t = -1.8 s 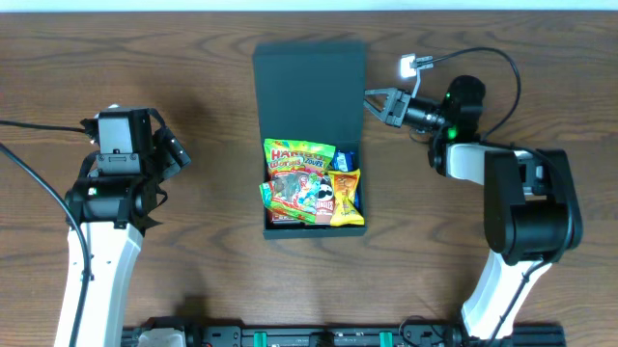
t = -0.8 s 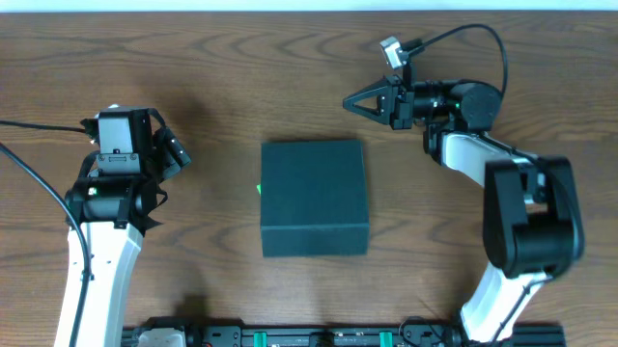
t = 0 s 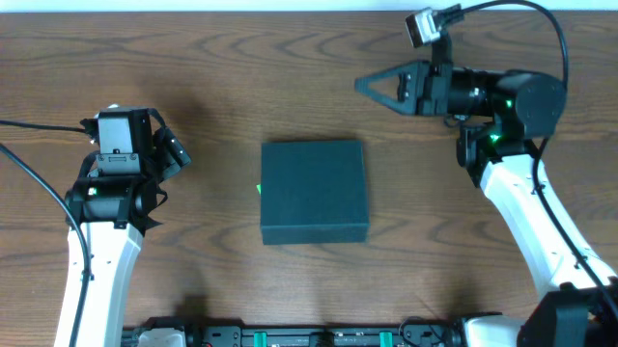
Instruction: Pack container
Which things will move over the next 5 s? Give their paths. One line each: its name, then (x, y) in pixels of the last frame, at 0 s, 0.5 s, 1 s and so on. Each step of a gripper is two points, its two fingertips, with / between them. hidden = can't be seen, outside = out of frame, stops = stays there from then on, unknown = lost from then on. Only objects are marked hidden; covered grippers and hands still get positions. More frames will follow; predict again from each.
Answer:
dark green box with hinged lid: (315, 192) (315, 193) (315, 193) (315, 195) (315, 197) (315, 199) (314, 194) (314, 189) (313, 183) (312, 177) (312, 173)
robot's right gripper: (358, 84)/(358, 84) (296, 112)/(296, 112) (263, 191)/(263, 191) (257, 195)/(257, 195) (271, 199)/(271, 199) (276, 225)/(276, 225) (278, 227)/(278, 227) (306, 249)/(306, 249) (293, 219)/(293, 219) (281, 216)/(281, 216) (285, 214)/(285, 214)

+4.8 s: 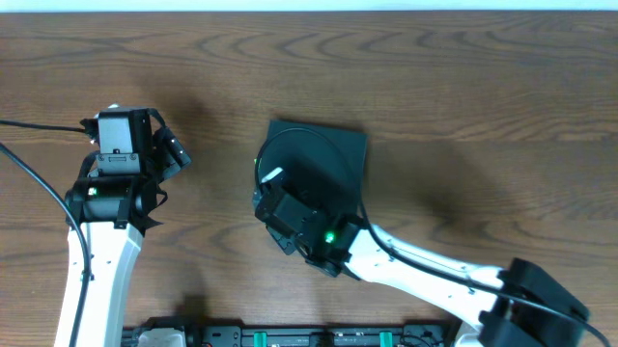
dark green box with hinged lid: (312, 173) (311, 172) (311, 171) (312, 161) (316, 146) (317, 137) (316, 130) stops
robot's right gripper: (284, 211)/(284, 211) (282, 204)/(282, 204) (291, 224)/(291, 224) (304, 207)/(304, 207) (323, 194)/(323, 194) (315, 173)/(315, 173) (314, 163)/(314, 163) (317, 144)/(317, 144) (409, 183)/(409, 183) (423, 212)/(481, 196) (404, 178)/(463, 166)

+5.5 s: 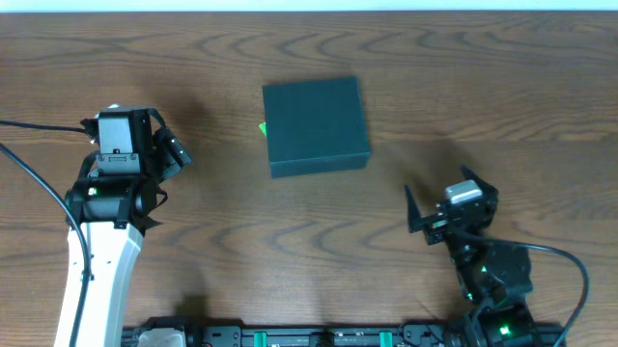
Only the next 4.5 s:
robot's left gripper: (119, 170)/(166, 144) (119, 170)/(166, 144) (119, 170)/(166, 144) (119, 170)/(166, 144) (120, 173)/(166, 147) (125, 188)/(176, 170) (115, 184)/(171, 173) (135, 198)/(186, 189) stops
robot's right gripper: (409, 185)/(462, 169) (433, 187)/(487, 182) (442, 188)/(493, 191) stops

